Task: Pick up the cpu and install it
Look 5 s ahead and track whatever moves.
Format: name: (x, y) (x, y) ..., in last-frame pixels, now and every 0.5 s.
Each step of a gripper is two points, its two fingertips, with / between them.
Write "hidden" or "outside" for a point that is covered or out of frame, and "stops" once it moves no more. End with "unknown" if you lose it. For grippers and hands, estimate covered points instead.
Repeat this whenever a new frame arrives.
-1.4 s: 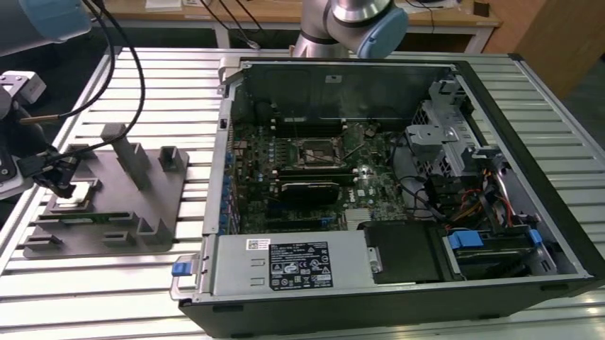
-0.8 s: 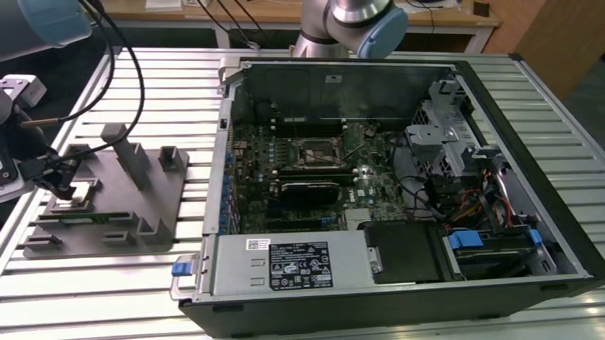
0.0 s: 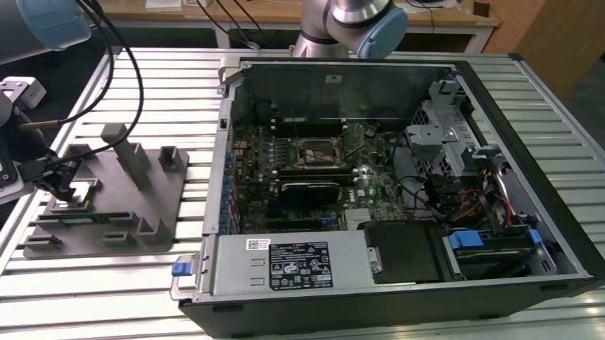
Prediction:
gripper: (72, 201)/(71, 201) (72, 201)/(71, 201) (77, 201)/(66, 201) (83, 201)/(59, 200) (87, 200)/(54, 200) (87, 200)/(54, 200) stops

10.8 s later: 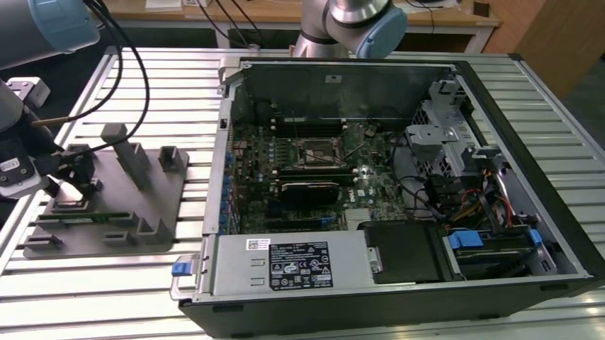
silver square CPU chip: (70, 192) (68, 190) (66, 188) (65, 186) (63, 185) (60, 181) (56, 178) (53, 174) (50, 172) (47, 170) (44, 167)
gripper: (90, 196)/(63, 197) (89, 195)/(62, 196) (88, 194)/(60, 195) (86, 192)/(59, 193) (84, 189)/(56, 191) (82, 187)/(54, 188) (79, 184)/(50, 185) (77, 180)/(48, 182) (74, 177)/(45, 179) (72, 174)/(42, 175) (69, 171)/(39, 172)

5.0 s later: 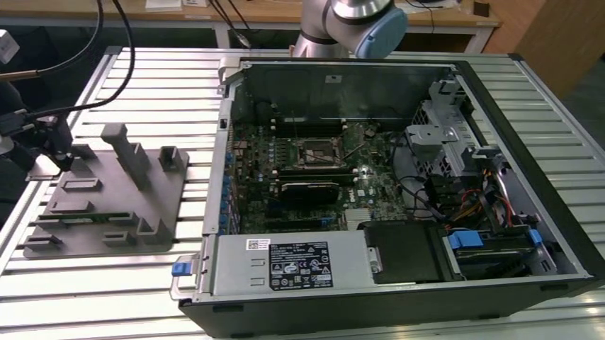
silver square CPU chip: (44, 167) (41, 164) (37, 161) (34, 157) (29, 152) (24, 147) (19, 141) (13, 134) (9, 128) (5, 122) (1, 116)
gripper: (69, 171)/(39, 172) (66, 168)/(36, 169) (64, 165)/(33, 166) (60, 161)/(29, 162) (57, 157)/(24, 158) (52, 151)/(19, 152) (47, 146)/(14, 147) (42, 140)/(8, 141) (37, 134)/(2, 135) (33, 128)/outside (28, 123)/outside

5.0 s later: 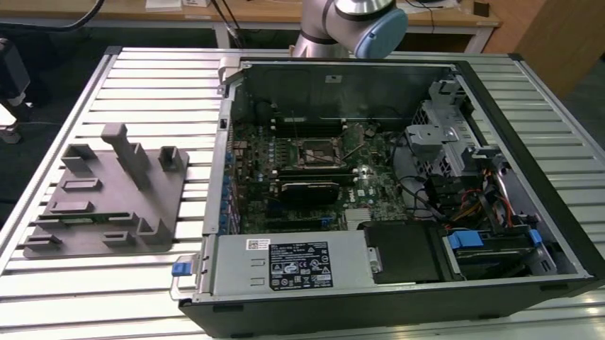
silver square CPU chip: (1, 116) (0, 111) hidden hidden hidden (1, 104) (6, 104) (13, 103) (20, 103) (29, 102) (38, 102)
gripper: (28, 123)/outside (22, 116)/outside (18, 111)/outside (18, 111)/outside (20, 111)/outside (26, 111)/outside (33, 111)/outside (42, 111)/(4, 111) (52, 110)/(14, 111) (61, 110)/(23, 111) (69, 109)/(32, 110)

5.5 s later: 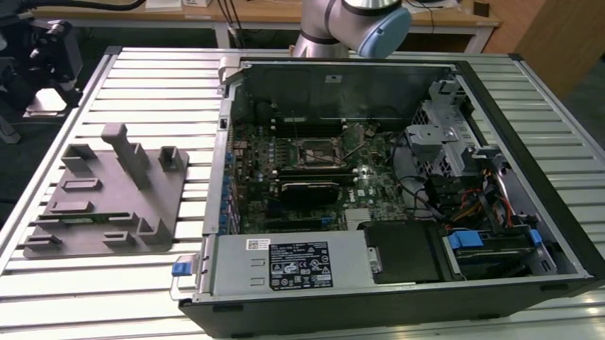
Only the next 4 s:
silver square CPU chip: (46, 101) (57, 100) (67, 99) (77, 98) (88, 97) (97, 97) (106, 96) (114, 95) (123, 95)
gripper: (77, 108)/(40, 109) (86, 107)/(50, 108) (96, 106)/(60, 107) (106, 105)/(70, 106) (115, 104)/(79, 105) (124, 103)/(88, 104) (132, 102)/(96, 103) (140, 102)/(105, 102) (148, 101)/(113, 102)

